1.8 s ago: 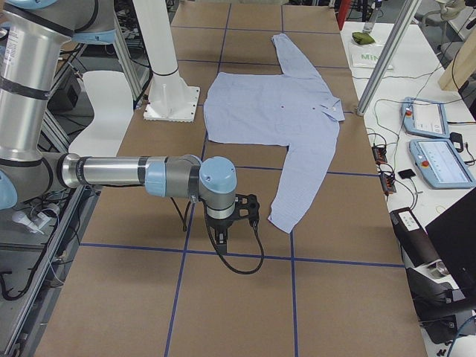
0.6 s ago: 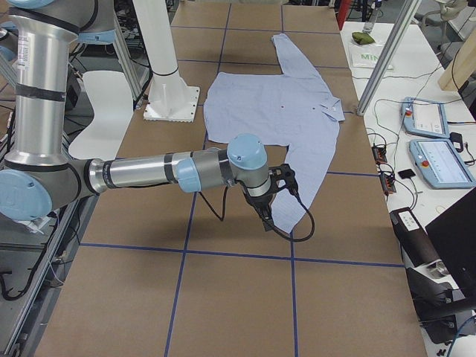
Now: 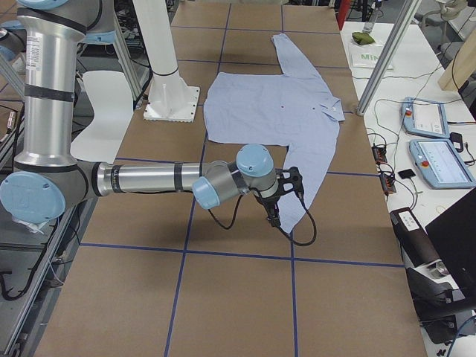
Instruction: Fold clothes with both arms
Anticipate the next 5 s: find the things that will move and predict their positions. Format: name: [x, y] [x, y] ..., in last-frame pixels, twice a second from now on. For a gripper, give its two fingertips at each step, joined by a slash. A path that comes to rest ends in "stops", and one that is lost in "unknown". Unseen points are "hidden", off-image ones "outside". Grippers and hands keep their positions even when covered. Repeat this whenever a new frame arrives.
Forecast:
light blue shirt: [283, 118] [283, 118] [283, 118] [283, 118] [283, 118] [283, 118] [283, 118] [283, 117] [281, 115] [280, 111] [278, 106]
robot's right gripper: [271, 197]/[277, 221] [277, 196]/[279, 217] [277, 201]/[276, 220] [276, 205]/[275, 221] [275, 210]/[274, 225] [274, 211]/[273, 225] [273, 217]/[273, 219] [277, 203]/[277, 203] [297, 158]/[297, 158] [303, 113]/[303, 113] [298, 81]/[298, 81]

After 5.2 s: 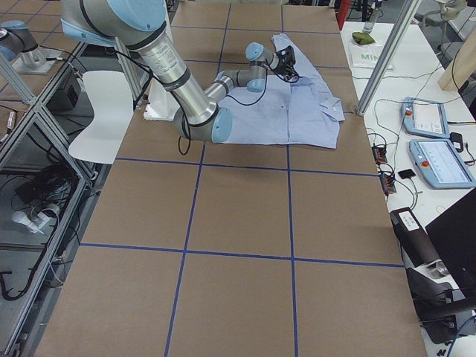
robot's left gripper: outside outside outside outside outside outside/[279, 3] [280, 11]/[277, 17] [277, 22]/[276, 27] [276, 34]/[276, 37] [276, 38]/[276, 41] [274, 38]/[274, 41]
robot's right gripper: [296, 75]/[296, 75] [288, 79]/[288, 80] [284, 78]/[284, 78] [284, 70]/[286, 75] [293, 72]/[295, 81] [300, 87]/[304, 99] [299, 112]/[308, 127] [297, 131]/[308, 147] [295, 134]/[305, 150] stops

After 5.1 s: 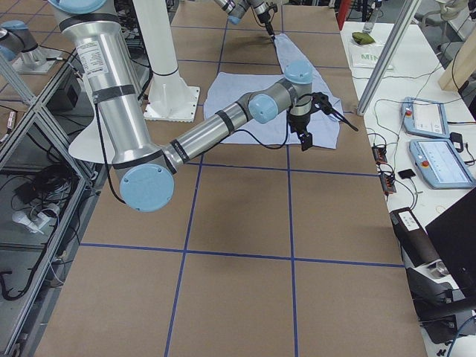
robot's left gripper: [274, 38]/[274, 41] [272, 38]/[272, 39] [274, 38]/[274, 38] [285, 43]/[285, 43] [292, 67]/[292, 67] [292, 84]/[292, 84] [286, 95]/[286, 96] [276, 104]/[275, 104] [271, 102]/[268, 105] [260, 79]/[255, 84] [249, 67]/[244, 73]
robot's right gripper: [293, 133]/[304, 149] [293, 133]/[304, 149] [293, 133]/[304, 149] [293, 133]/[304, 150] [293, 134]/[304, 150] [293, 134]/[304, 150] [293, 134]/[304, 150] [294, 134]/[304, 150] [293, 130]/[302, 146] [271, 112]/[273, 128] [237, 109]/[236, 123]

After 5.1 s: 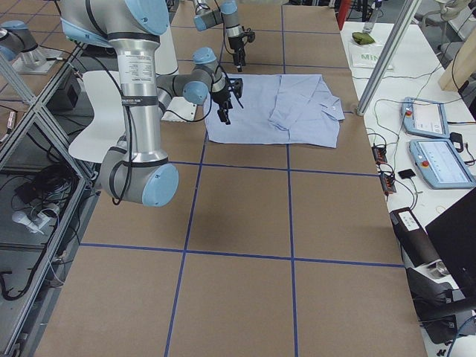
robot's left gripper: [245, 67]/[241, 73] [232, 68]/[229, 74] [226, 69]/[224, 76] [222, 73]/[221, 77] stops
robot's right gripper: [231, 110]/[230, 124] [223, 111]/[221, 125] [222, 111]/[220, 126] [222, 111]/[220, 126] [222, 111]/[220, 126] [222, 112]/[219, 126] [220, 116]/[218, 130] [218, 123]/[215, 136] [215, 132]/[214, 138] [215, 137]/[213, 142] [214, 138]/[212, 143]

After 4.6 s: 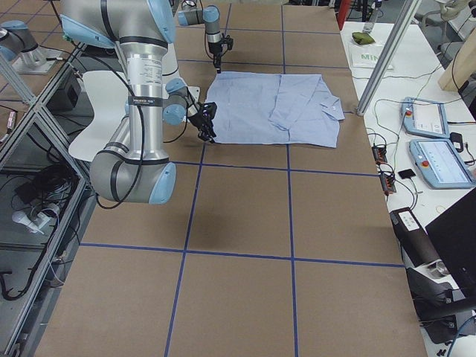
light blue shirt: [274, 109] [274, 109] [274, 109] [273, 109] [273, 108] [268, 104] [261, 98] [265, 99] [274, 103] [276, 104] [278, 106]
robot's left gripper: [219, 74]/[219, 74] [219, 74]/[219, 74] [219, 74]/[219, 74] [219, 73]/[219, 73] [219, 73]/[219, 73] [213, 60]/[213, 60] [207, 35]/[207, 35] [232, 38]/[232, 38] [261, 35]/[261, 35] [276, 47]/[276, 47] [284, 62]/[284, 62]
robot's right gripper: [215, 137]/[213, 143] [213, 138]/[212, 143] [212, 139]/[211, 143] [211, 142]/[211, 143] [212, 137]/[212, 137] [210, 116]/[210, 116] [210, 91]/[210, 91] [227, 87]/[227, 87] [257, 89]/[257, 89] [282, 96]/[282, 96] [297, 115]/[297, 115]

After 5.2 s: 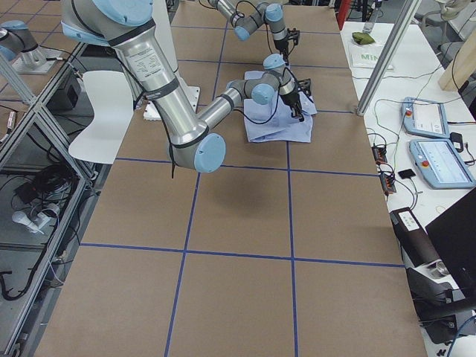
light blue shirt: [279, 106] [279, 106] [280, 106] [279, 106] [279, 106] [279, 106] [279, 106] [277, 104] [275, 102] [275, 99] [284, 90]
robot's left gripper: [286, 66]/[286, 66] [289, 65]/[289, 65] [292, 63]/[292, 63] [294, 60]/[293, 63] [284, 51]/[280, 60] [265, 62]/[261, 69] [254, 70]/[251, 77] [249, 76]/[247, 79] [247, 75]/[247, 75] [260, 62]/[260, 62] [296, 56]/[296, 56]
robot's right gripper: [302, 120]/[302, 120] [307, 119]/[307, 119] [309, 121]/[309, 121] [312, 117]/[312, 123] [309, 110]/[309, 123] [308, 109]/[309, 124] [307, 109]/[308, 124] [307, 109]/[307, 124] [305, 110]/[306, 124] stops

